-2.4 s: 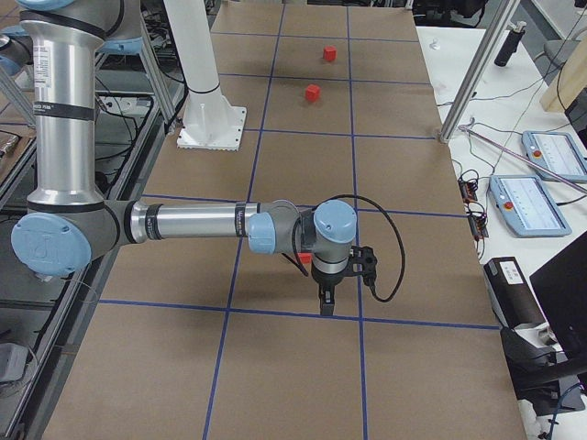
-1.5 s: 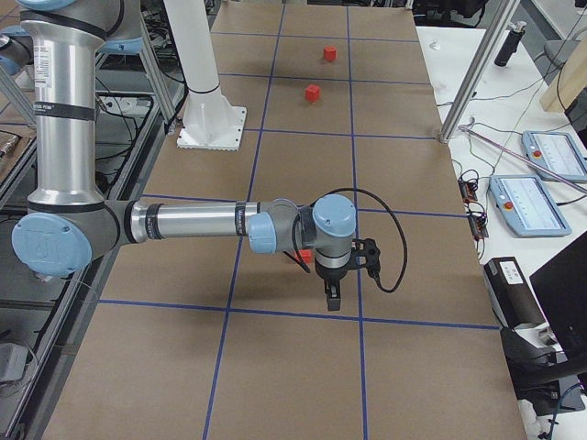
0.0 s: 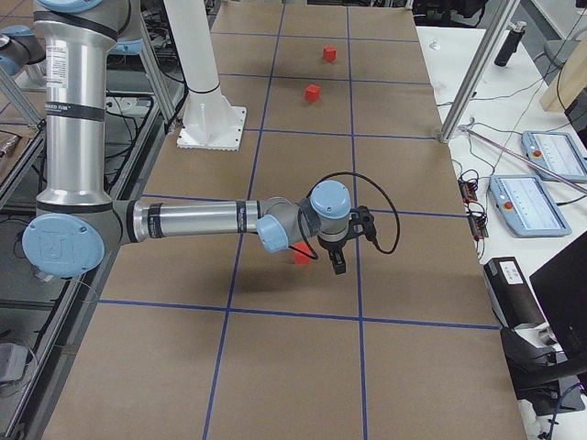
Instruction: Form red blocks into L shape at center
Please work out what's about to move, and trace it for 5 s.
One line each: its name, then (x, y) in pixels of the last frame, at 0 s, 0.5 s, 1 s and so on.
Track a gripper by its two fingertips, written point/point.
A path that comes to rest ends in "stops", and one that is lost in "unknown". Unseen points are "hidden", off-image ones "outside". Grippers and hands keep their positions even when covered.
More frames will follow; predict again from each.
red cube: (303, 254) (303, 254) (304, 252) (307, 247) (311, 241) (316, 217) (323, 171) (324, 137) (315, 129) (310, 127) (307, 127)
robot's right gripper: (327, 238)/(335, 265) (312, 233)/(317, 258) (301, 238)/(304, 262) (298, 240)/(301, 263) (300, 243)/(302, 256) (322, 212)/(325, 224) (332, 160)/(333, 170) (323, 130)/(322, 139) (313, 122)/(312, 130) (305, 122)/(303, 130) (303, 122)/(302, 130)

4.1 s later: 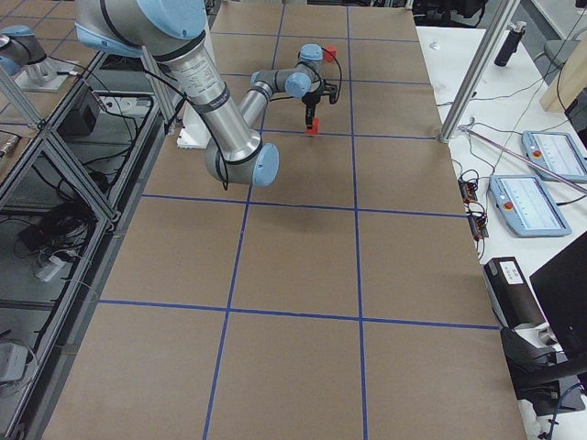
robot's left gripper: outside outside outside outside outside outside (351, 15)/(342, 21) (336, 54)/(327, 59) (324, 73)/(316, 81) (317, 83)/(309, 92) (316, 87)/(309, 96)
robot's right gripper: (311, 122)/(309, 129) (304, 122)/(302, 130) (303, 122)/(302, 130) (303, 119)/(301, 130) (316, 110)/(314, 124) (350, 120)/(349, 138) (374, 165)/(380, 188) (369, 221)/(379, 248) (361, 238)/(370, 265) stops

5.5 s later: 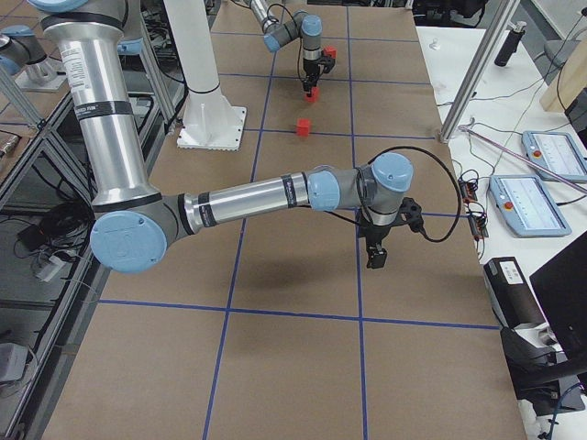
red cube: (312, 93) (315, 98) (318, 102) (319, 112) (320, 123) (319, 128) stops
robot's left gripper: (314, 92)/(309, 98) (312, 92)/(308, 97) (319, 98)/(315, 103) (327, 114)/(325, 121) (323, 121)/(321, 129) (321, 124)/(319, 131) (319, 125)/(318, 132) stops

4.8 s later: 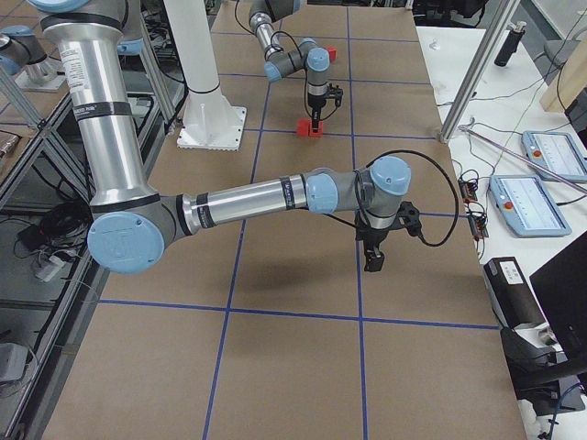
robot's left gripper: (317, 125)/(315, 133) (316, 126)/(314, 133) (315, 126)/(314, 133) (315, 124)/(313, 134) (315, 116)/(312, 129) (319, 85)/(313, 96) (333, 47)/(323, 56) (338, 35)/(324, 40) (340, 42)/(326, 47) stops

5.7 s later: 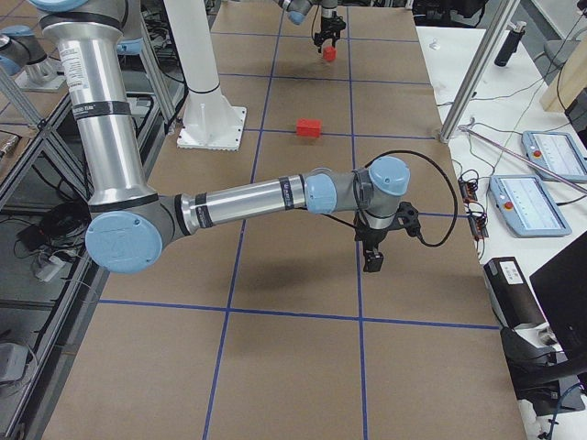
red cube: (329, 54) (328, 54) (334, 56) (341, 57) (349, 59) (350, 61) (351, 63) (347, 69) (334, 84) (323, 99) (316, 112)
robot's left gripper: (332, 50)/(319, 54) (330, 52)/(319, 55) (329, 54)/(319, 56) (335, 57)/(327, 60) (350, 60)/(341, 62) (360, 54)/(350, 58) (356, 62)/(345, 65) (351, 70)/(339, 72) (337, 85)/(325, 85) (329, 101)/(317, 100) (323, 113)/(312, 110)

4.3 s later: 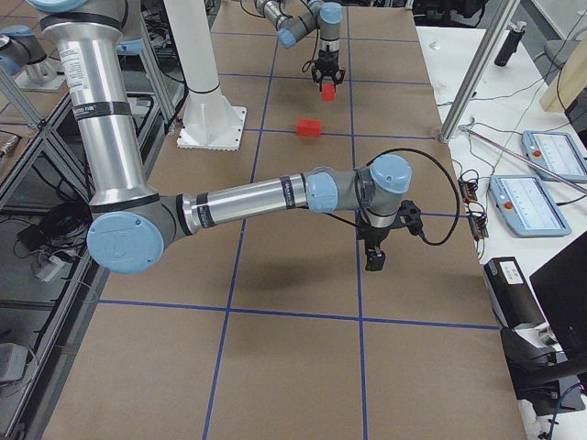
red cube: (327, 92) (318, 109) (315, 114) (313, 116) stops
robot's left gripper: (334, 92)/(322, 91) (324, 110)/(313, 108) (321, 115)/(310, 112) (318, 117)/(307, 114) (317, 118)/(306, 115) (318, 120)/(307, 117) (319, 121)/(308, 118) (319, 121)/(308, 118) (322, 120)/(306, 116) (325, 118)/(306, 114) (343, 103)/(324, 102)

